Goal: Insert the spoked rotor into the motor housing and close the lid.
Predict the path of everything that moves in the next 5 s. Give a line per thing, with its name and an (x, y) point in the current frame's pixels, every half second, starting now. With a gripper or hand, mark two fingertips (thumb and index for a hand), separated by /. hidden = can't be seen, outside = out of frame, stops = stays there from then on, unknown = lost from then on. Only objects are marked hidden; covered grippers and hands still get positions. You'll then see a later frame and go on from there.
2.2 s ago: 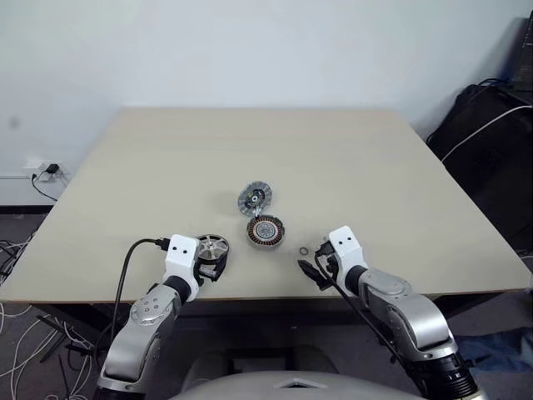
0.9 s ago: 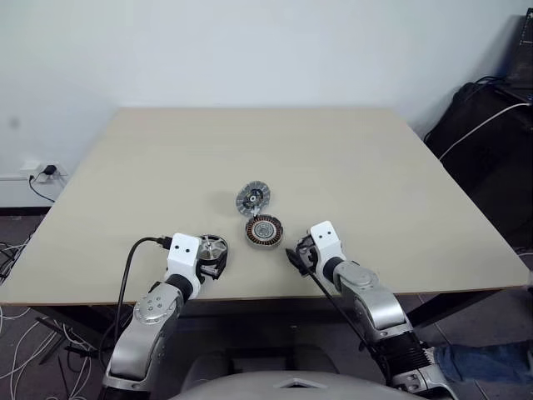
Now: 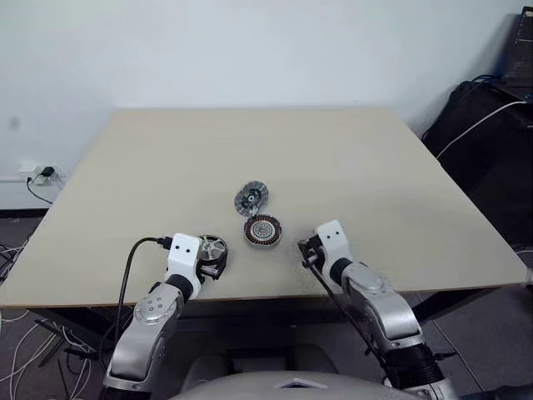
small metal ring washer: hidden hidden hidden hidden hidden hidden (261, 229) (262, 229) (272, 232) (292, 241) (298, 252)
left gripper: (197, 242)/(226, 252) (197, 242)/(227, 252) (197, 242)/(227, 252) (197, 242)/(227, 252) (197, 242)/(227, 252) (196, 241)/(226, 250) (188, 240)/(218, 244) (177, 241)/(199, 239) (183, 245)/(189, 242) (190, 246)/(196, 244) (188, 244)/(202, 241)
right gripper: (298, 244)/(303, 242) (268, 224)/(273, 222) (259, 229)/(263, 226) (257, 231)/(262, 227) (257, 231)/(262, 227) (265, 217)/(274, 215) (282, 222)/(292, 221) (301, 250)/(309, 250) (304, 263)/(309, 263) (304, 265)/(310, 265) (312, 263)/(317, 263)
human hand: outside outside outside outside (492, 314)/(496, 320) (440, 295)/(445, 302) (416, 294)/(422, 302) (365, 278)/(366, 279) (280, 234)/(270, 226) (296, 244)/(289, 240) (357, 279)/(351, 273)

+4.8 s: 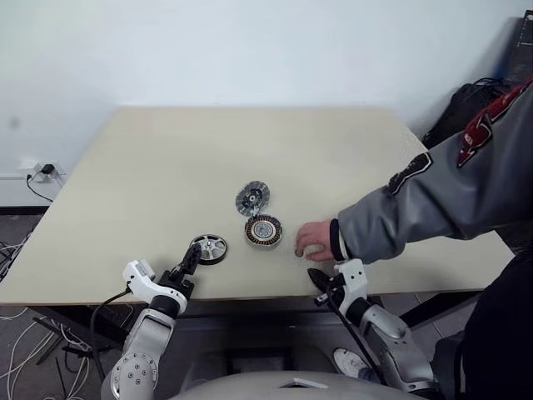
left gripper: (193, 245)/(199, 243) (179, 242)/(206, 237) (187, 227)/(221, 232) (187, 231)/(222, 235) (188, 231)/(222, 235) (188, 232)/(222, 236) (187, 233)/(221, 237) (186, 233)/(220, 239) stops
right gripper: (307, 269)/(312, 268) (318, 255)/(324, 254) (294, 249)/(312, 242) (283, 244)/(302, 238) (289, 247)/(302, 242) (295, 250)/(302, 247) (288, 227)/(294, 223) (266, 226)/(270, 223) (259, 229)/(263, 227) stops
human hand: (306, 257)/(297, 252) (435, 312)/(431, 306) outside outside outside outside outside outside outside outside outside

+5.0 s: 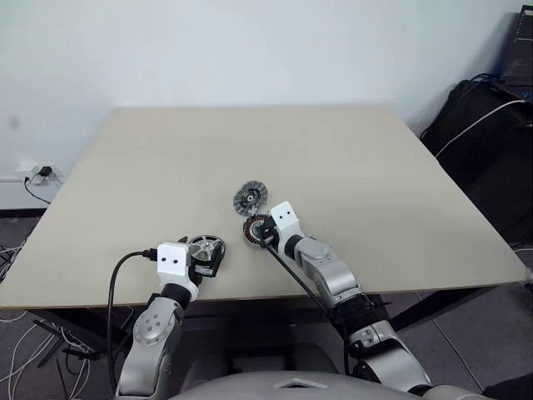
spoked rotor: (207, 250) (207, 250) (207, 250) (207, 250) (207, 250) (207, 250) (207, 250) (207, 249) (208, 248) (206, 245) (250, 211)
left gripper: (187, 236)/(221, 243) (188, 236)/(222, 243) (189, 236)/(222, 243) (190, 235)/(222, 243) (190, 237)/(222, 243) (190, 237)/(222, 243) (174, 258)/(201, 245) (199, 249)/(207, 243) (207, 245)/(212, 243) (202, 249)/(206, 248) (245, 221)/(249, 217)
right gripper: (259, 229)/(263, 227) (254, 230)/(268, 220) (260, 222)/(270, 212) (250, 221)/(260, 212) (253, 229)/(263, 219) (261, 223)/(270, 215) (260, 230)/(266, 227) (281, 252)/(286, 249) (283, 253)/(288, 252) (282, 253)/(287, 252) (288, 266)/(293, 263)

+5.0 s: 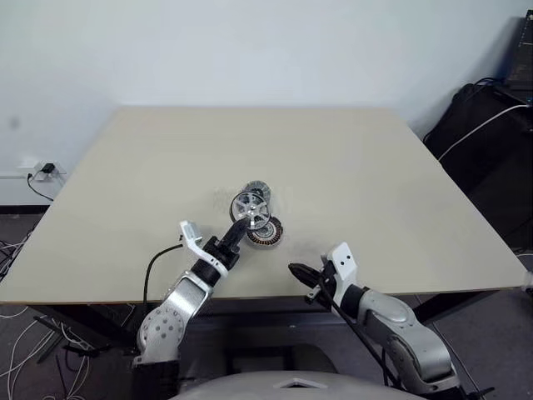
spoked rotor: (250, 211) (260, 223) (264, 226) (267, 226) (270, 225) (265, 231) (265, 230) (267, 231) stops
round lid with circuit board: (254, 198) (254, 198) (255, 198) (255, 198) (256, 198) (258, 199) (264, 200) (272, 201) stops
left gripper: (245, 221)/(249, 217) (254, 228)/(258, 226) (257, 230)/(262, 228) (262, 229)/(267, 225) (267, 222)/(274, 218) (258, 226)/(264, 224) (258, 227)/(264, 225) (231, 234)/(251, 232) (216, 239)/(235, 238) (221, 243)/(227, 240) (225, 245)/(231, 243)
right gripper: (288, 266)/(293, 263) (290, 268)/(295, 267) (290, 266)/(295, 264) (290, 266)/(295, 263) (290, 264)/(295, 262) (287, 262)/(292, 260) (286, 262)/(291, 259) (286, 262)/(291, 260) (284, 254)/(289, 252) (277, 243)/(282, 240) (265, 246)/(270, 244)

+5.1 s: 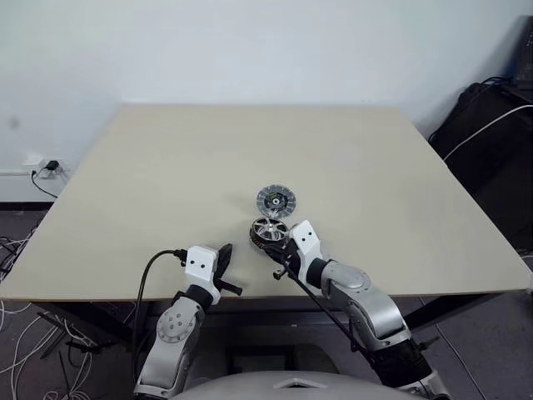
right gripper: (262, 247)/(267, 244) (262, 246)/(267, 243) (263, 242)/(268, 239) (263, 245)/(268, 242) (263, 244)/(267, 241) (260, 229)/(265, 227) (260, 238)/(265, 235) (259, 240)/(264, 238) (259, 231)/(264, 229) (260, 237)/(265, 234) (260, 228)/(265, 225)

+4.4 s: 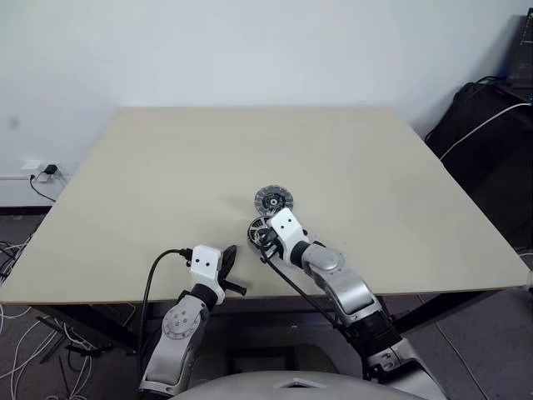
round lid with circuit board: (274, 202) (274, 202) (273, 202) (273, 202) (273, 202) (273, 202) (273, 202) (273, 202) (273, 203) (274, 204) (290, 208)
right gripper: (260, 239)/(265, 236) (260, 230)/(265, 227) (260, 221)/(265, 218) (261, 229)/(266, 226) (264, 232)/(268, 229) (266, 238)/(270, 234) (269, 239)/(271, 235) (271, 241)/(273, 236) stops

